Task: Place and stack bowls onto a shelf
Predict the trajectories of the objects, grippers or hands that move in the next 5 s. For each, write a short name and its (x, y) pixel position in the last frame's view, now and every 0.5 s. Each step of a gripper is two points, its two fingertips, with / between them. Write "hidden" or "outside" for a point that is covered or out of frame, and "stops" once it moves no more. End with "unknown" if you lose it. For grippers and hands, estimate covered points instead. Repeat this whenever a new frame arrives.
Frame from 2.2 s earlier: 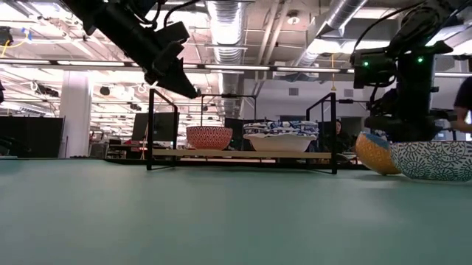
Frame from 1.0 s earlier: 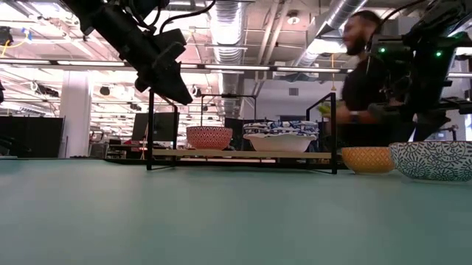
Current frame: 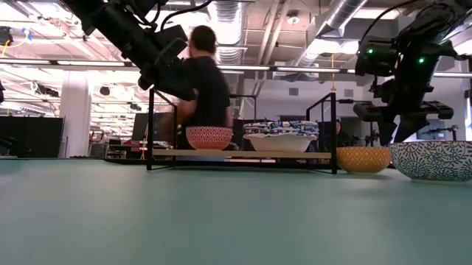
yellow bowl with blue inside: (363, 160) (363, 158) (362, 148) (351, 112) (313, 77) (262, 72) (223, 91) (218, 104) (214, 118) (212, 126) (213, 126)
robot's left gripper: (191, 98)/(194, 97) (191, 99)/(194, 98) (191, 99)/(193, 98) (191, 98)/(194, 96) (185, 99)/(188, 98) (175, 101)/(178, 102) (176, 101)/(180, 101) (174, 103)/(178, 103) (188, 92)/(192, 92) (194, 99)/(197, 99) (211, 99)/(213, 98)
robot's right gripper: (383, 145)/(396, 144) (378, 163)/(391, 161) (383, 142)/(385, 142) (371, 107)/(374, 107) (328, 72)/(330, 72) (274, 76)/(275, 76) (231, 99)/(232, 100) (226, 114)/(228, 114) (224, 108)/(230, 110) (228, 94)/(232, 95) (315, 83)/(319, 83)

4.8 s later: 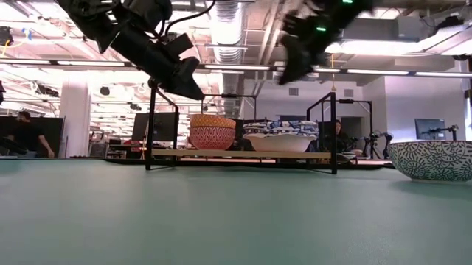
green patterned bowl with red inside: (435, 161) (435, 161) (435, 161) (435, 161) (401, 144) (367, 126) (333, 109) (312, 105) (291, 102) (287, 98) (283, 93)
robot's left gripper: (198, 105)/(202, 105) (230, 57)/(230, 55) (230, 55)/(230, 53) (230, 52)/(230, 50) (230, 52)/(230, 51) (233, 43)/(233, 38) (251, 62)/(254, 50) (256, 85)/(264, 79) (254, 85)/(261, 81) (248, 83)/(255, 80) (252, 78)/(259, 75)
robot's right gripper: (277, 84)/(281, 85) (346, 62)/(351, 63) (403, 98)/(409, 98) (429, 142)/(439, 141) (438, 161)/(445, 160) (387, 138)/(388, 139) (338, 114)/(339, 115) (305, 92)/(306, 92) (298, 90)/(299, 90) stops

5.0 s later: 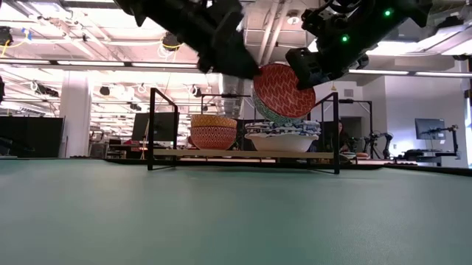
green patterned bowl with red inside: (283, 93) (271, 83) (261, 79) (248, 80) (226, 78) (216, 96) (215, 114) (215, 120) stops
robot's left gripper: (252, 78)/(259, 75) (249, 76)/(256, 75) (246, 81)/(246, 81) (241, 87)/(241, 88) (219, 64)/(219, 64) (207, 100)/(207, 100) (202, 107)/(204, 107) (198, 107)/(201, 107) (228, 65)/(231, 64) (252, 28)/(252, 26) (252, 25)/(253, 23)
robot's right gripper: (298, 87)/(300, 87) (287, 68)/(288, 68) (263, 28)/(267, 30) (262, 25)/(265, 27) (266, 21)/(269, 23) (269, 28)/(271, 30) (270, 34)/(273, 36) (273, 35)/(275, 37) (368, 65)/(369, 67) outside outside

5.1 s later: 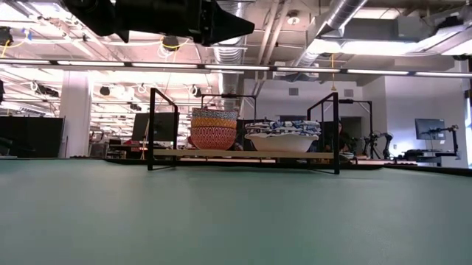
blue bowl with yellow inside: hidden hidden hidden hidden (335, 107) (329, 102) (314, 93) (284, 81) (254, 69) (227, 68) (217, 102)
robot's left gripper: (251, 28)/(252, 26) (252, 33)/(253, 32) (257, 30)/(258, 28) (310, 58)/(311, 56) (312, 90)/(319, 89) (302, 92)/(306, 93) (299, 96)/(299, 96) (277, 110)/(277, 110) (266, 82)/(266, 82) (220, 55)/(220, 55) (211, 97)/(211, 97)
robot's right gripper: outside outside outside (426, 139)/(426, 139) (348, 117)/(350, 117) (330, 85)/(331, 85) (327, 82)/(328, 82) (330, 78)/(338, 81) (352, 103)/(359, 105) (345, 101)/(352, 104) (345, 100)/(352, 104)

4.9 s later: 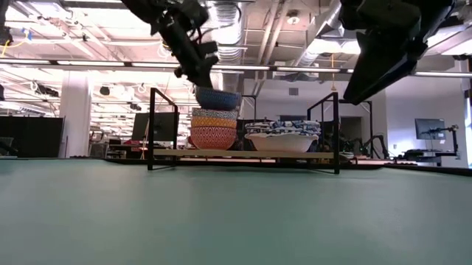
robot's left gripper: (212, 91)/(212, 91) (203, 101)/(207, 101) (223, 51)/(225, 46) outside (164, 23)/(162, 17) (144, 27)/(142, 20) (134, 36)/(131, 29) (125, 28)/(122, 21) (129, 42)/(127, 36) (128, 42)/(127, 39) (129, 62)/(129, 62)
robot's right gripper: (345, 100)/(351, 104) (342, 98)/(349, 101) (314, 10)/(312, 20) outside (347, 18)/(341, 27) (374, 27)/(366, 36) (393, 28)/(384, 37) (389, 45)/(381, 53) (389, 42)/(381, 51) (384, 61)/(377, 69) (383, 66)/(376, 74)

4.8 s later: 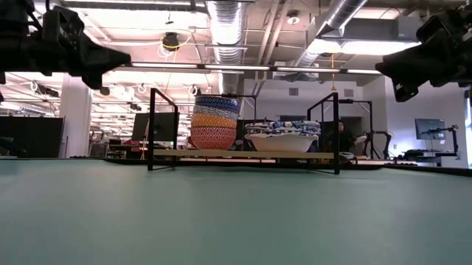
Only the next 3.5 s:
robot's left gripper: (129, 56)/(129, 56) (125, 76)/(125, 76) (123, 71)/(123, 71) stops

